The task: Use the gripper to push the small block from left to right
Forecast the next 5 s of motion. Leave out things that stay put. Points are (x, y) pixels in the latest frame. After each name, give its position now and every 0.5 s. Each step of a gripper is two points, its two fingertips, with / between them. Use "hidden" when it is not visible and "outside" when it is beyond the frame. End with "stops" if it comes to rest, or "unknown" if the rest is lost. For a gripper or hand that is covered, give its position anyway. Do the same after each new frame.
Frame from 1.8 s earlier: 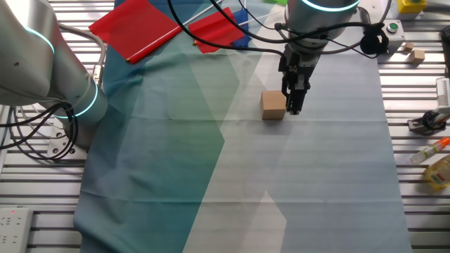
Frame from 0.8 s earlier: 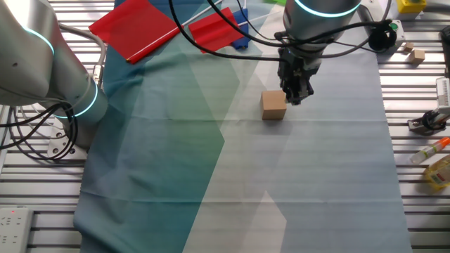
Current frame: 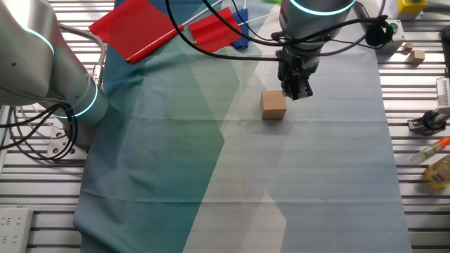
gripper: (287, 93)/(287, 93) (287, 93)/(287, 93) (287, 93)/(287, 93) (287, 93)/(287, 93) (286, 93)/(286, 93) (286, 93)/(286, 93) (287, 93)/(287, 93) (286, 93)/(286, 93) (286, 93)/(286, 93) (288, 96)/(288, 96) (292, 112)/(292, 112)

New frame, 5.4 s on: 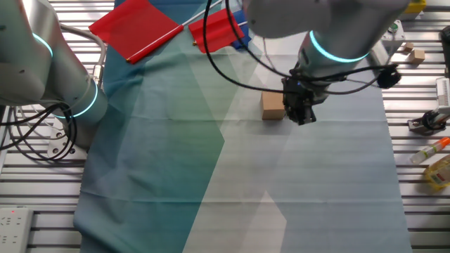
gripper: (289, 116)/(289, 116) (286, 120)/(286, 120) (282, 121)/(282, 121) (280, 120)/(280, 120) (280, 119)/(280, 119) (282, 116)/(282, 116) stops

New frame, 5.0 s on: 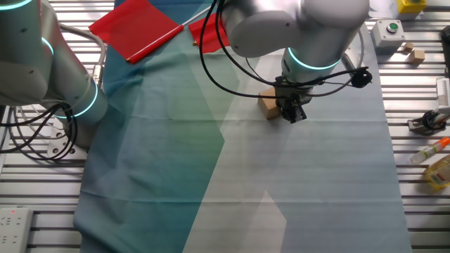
small wooden block: (271, 103) (271, 103) (271, 103) (264, 95) (262, 90) (261, 90) (261, 89) (261, 89) (261, 89) (261, 88) (259, 85)
gripper: (283, 116)/(283, 116) (283, 116)/(283, 116) (283, 116)/(283, 116) (275, 113)/(275, 113) (268, 109)/(268, 109) (269, 110)/(269, 110) (270, 110)/(270, 110) (270, 109)/(270, 109) (271, 108)/(271, 108) (273, 97)/(273, 97) (270, 94)/(270, 94)

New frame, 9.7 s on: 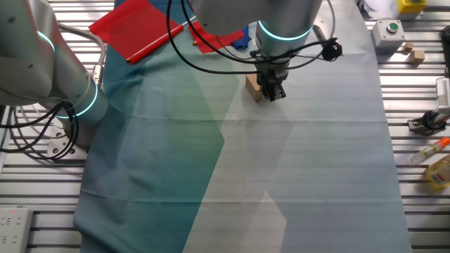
small wooden block: (259, 84) (259, 84) (259, 84) (259, 84) (259, 84) (259, 84) (258, 84) (257, 83) (256, 78) (255, 72) (254, 66)
gripper: (265, 96)/(265, 96) (266, 96)/(266, 96) (266, 96)/(266, 96) (265, 96)/(265, 96) (265, 96)/(265, 96) (266, 97)/(266, 97) (263, 95)/(263, 95) (260, 94)/(260, 94) (261, 85)/(261, 85) (258, 81)/(258, 81) (258, 73)/(258, 73)

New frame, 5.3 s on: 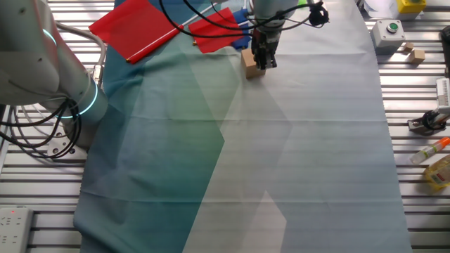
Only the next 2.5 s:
gripper: (259, 69)/(259, 69) (262, 64)/(262, 64) (263, 63)/(263, 63) (265, 61)/(265, 61) (276, 48)/(276, 48) (278, 35)/(278, 35)

